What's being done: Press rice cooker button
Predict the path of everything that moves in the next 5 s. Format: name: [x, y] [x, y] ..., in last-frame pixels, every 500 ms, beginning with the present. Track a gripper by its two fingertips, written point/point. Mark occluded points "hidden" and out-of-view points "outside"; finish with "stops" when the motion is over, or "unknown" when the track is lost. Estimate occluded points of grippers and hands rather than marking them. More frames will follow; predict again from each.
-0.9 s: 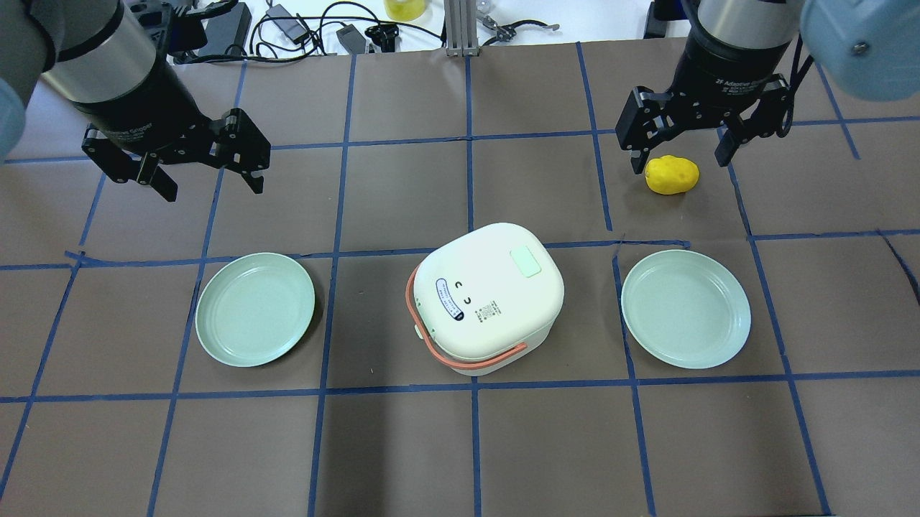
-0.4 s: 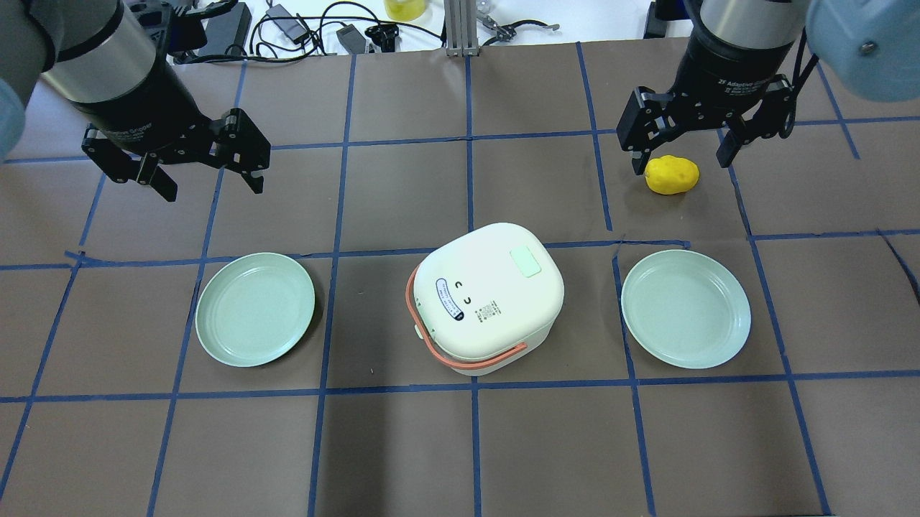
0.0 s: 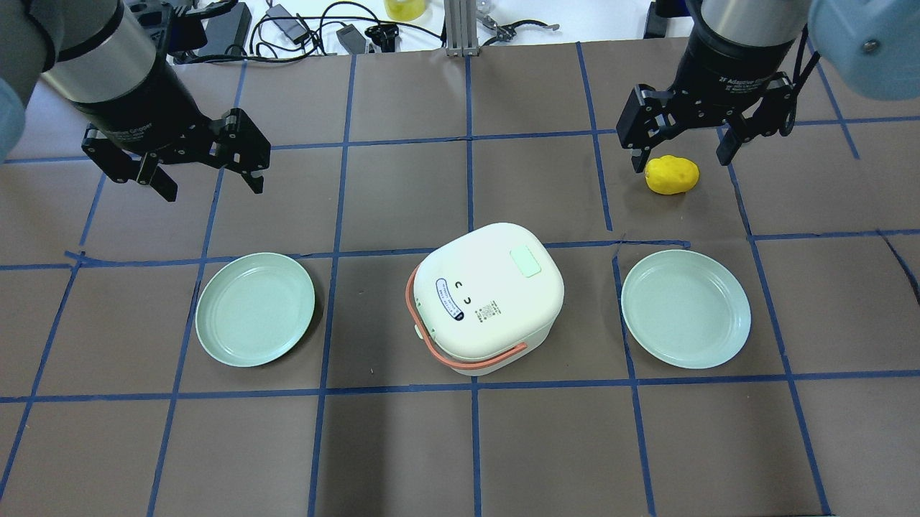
robot's right gripper: [640, 166]/[719, 159] [640, 165]/[720, 158] [642, 165]/[721, 158] [641, 166]/[705, 161] [629, 183]/[629, 183] [566, 212]/[566, 212] [532, 228]/[532, 228] [530, 247]/[530, 247] [530, 253]/[530, 253] stops

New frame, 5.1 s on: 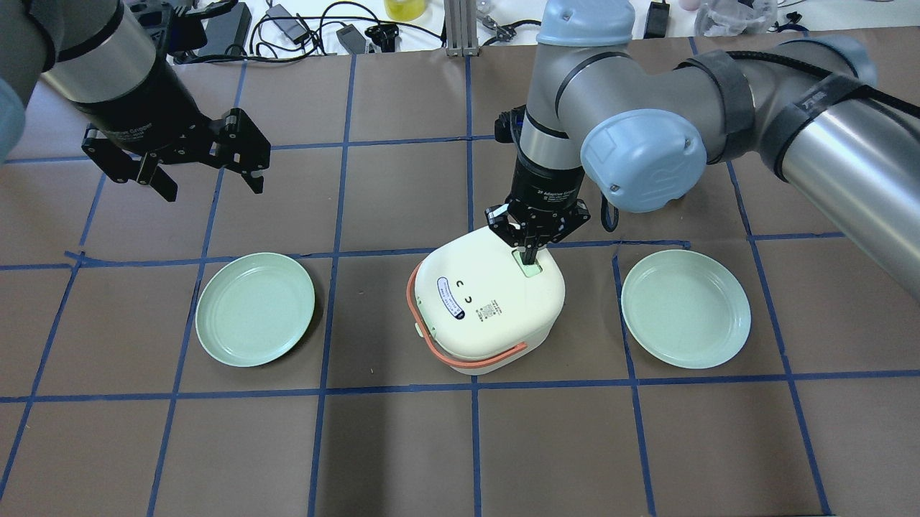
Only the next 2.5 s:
robot's right gripper: [528, 255]/[528, 255] [514, 207]/[548, 207] [548, 146]/[621, 147] [601, 129]/[677, 126] [620, 136]/[698, 132] [622, 142]/[702, 138]

